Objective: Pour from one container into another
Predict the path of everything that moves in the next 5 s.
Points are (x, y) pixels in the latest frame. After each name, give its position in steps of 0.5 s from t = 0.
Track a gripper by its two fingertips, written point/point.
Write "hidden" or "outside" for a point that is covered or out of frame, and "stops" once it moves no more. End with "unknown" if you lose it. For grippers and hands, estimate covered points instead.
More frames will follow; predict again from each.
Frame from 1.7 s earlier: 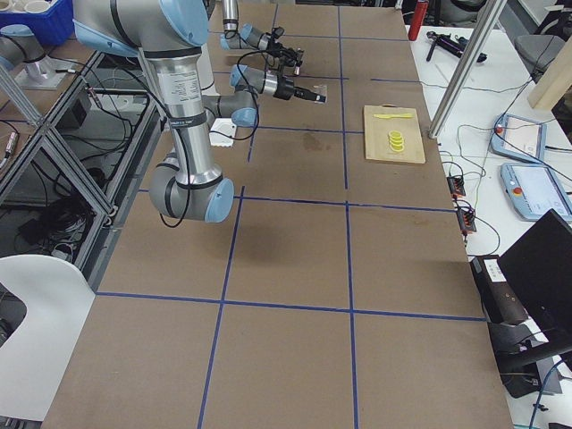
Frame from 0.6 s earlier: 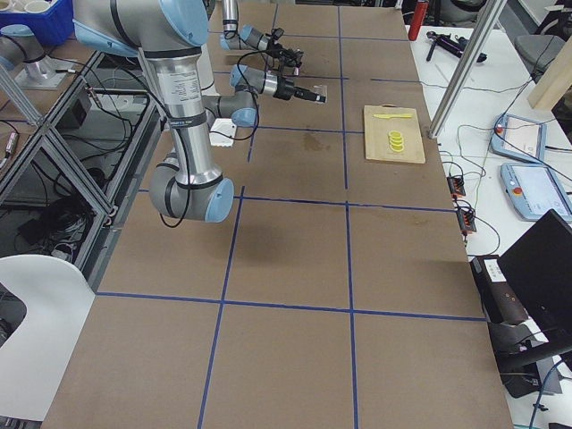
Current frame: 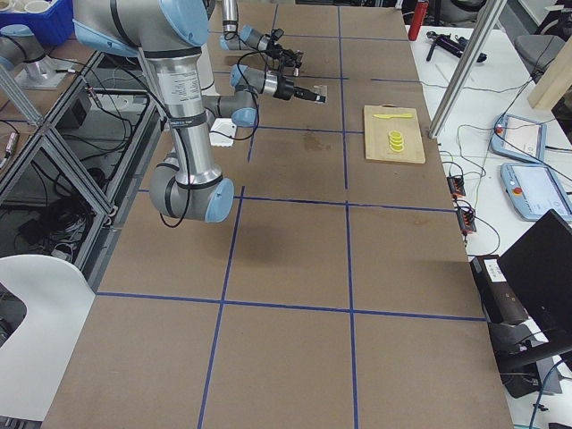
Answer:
robot's left gripper: (299, 69)/(297, 71) (299, 69)/(297, 71) (299, 69)/(297, 71) (299, 69)/(297, 71) (299, 64)/(295, 69) (299, 61)/(292, 68) (299, 57)/(293, 64) (300, 55)/(292, 61) (302, 53)/(294, 59) (309, 48)/(300, 54) (320, 39)/(309, 46)

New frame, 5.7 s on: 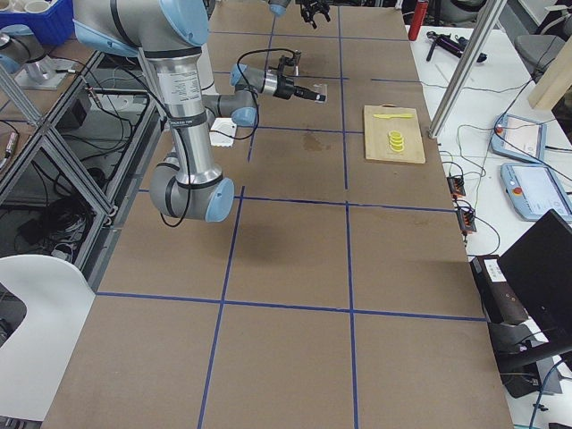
small clear glass cup: (320, 93) (320, 93) (320, 93) (320, 93) (319, 99) (318, 106) (316, 126) (313, 149) (310, 164) (308, 178) (305, 188)
robot's left gripper: (327, 23)/(315, 30) (327, 9)/(317, 17) outside/(315, 6) outside/(307, 2) outside stops
robot's right gripper: (321, 98)/(326, 99) (321, 98)/(326, 99) (321, 98)/(326, 100) (321, 98)/(326, 99) (321, 97)/(326, 99) (320, 110)/(324, 114) (319, 127)/(322, 132) (317, 149)/(318, 157) (315, 169)/(315, 178) (313, 182)/(312, 192) (307, 188)/(307, 198)

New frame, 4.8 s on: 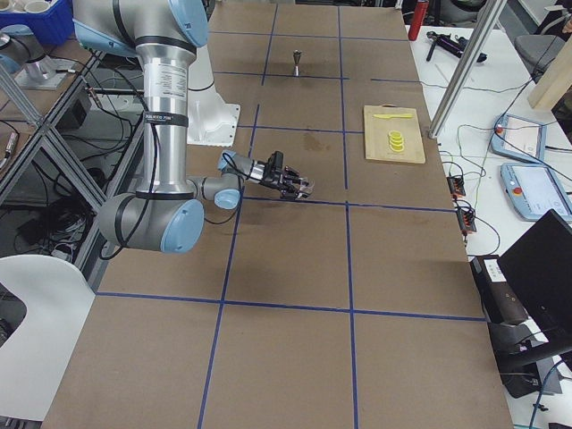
robot's right gripper: (309, 186)/(309, 196) (306, 190)/(305, 200) (304, 193)/(303, 203) (304, 195)/(303, 205) (302, 190)/(300, 207) (303, 184)/(301, 202) (307, 172)/(307, 190) (320, 172)/(320, 191) (334, 190)/(337, 211) (331, 211)/(337, 235) (313, 257)/(321, 287)

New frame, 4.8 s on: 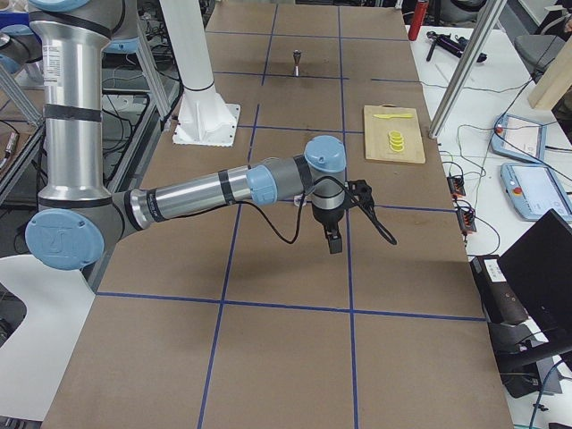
robot's right gripper: (321, 239)/(330, 266) (294, 282)/(297, 314) (286, 288)/(287, 322) (282, 291)/(283, 325) (278, 292)/(279, 325) (285, 285)/(288, 317) (289, 284)/(294, 315) stops

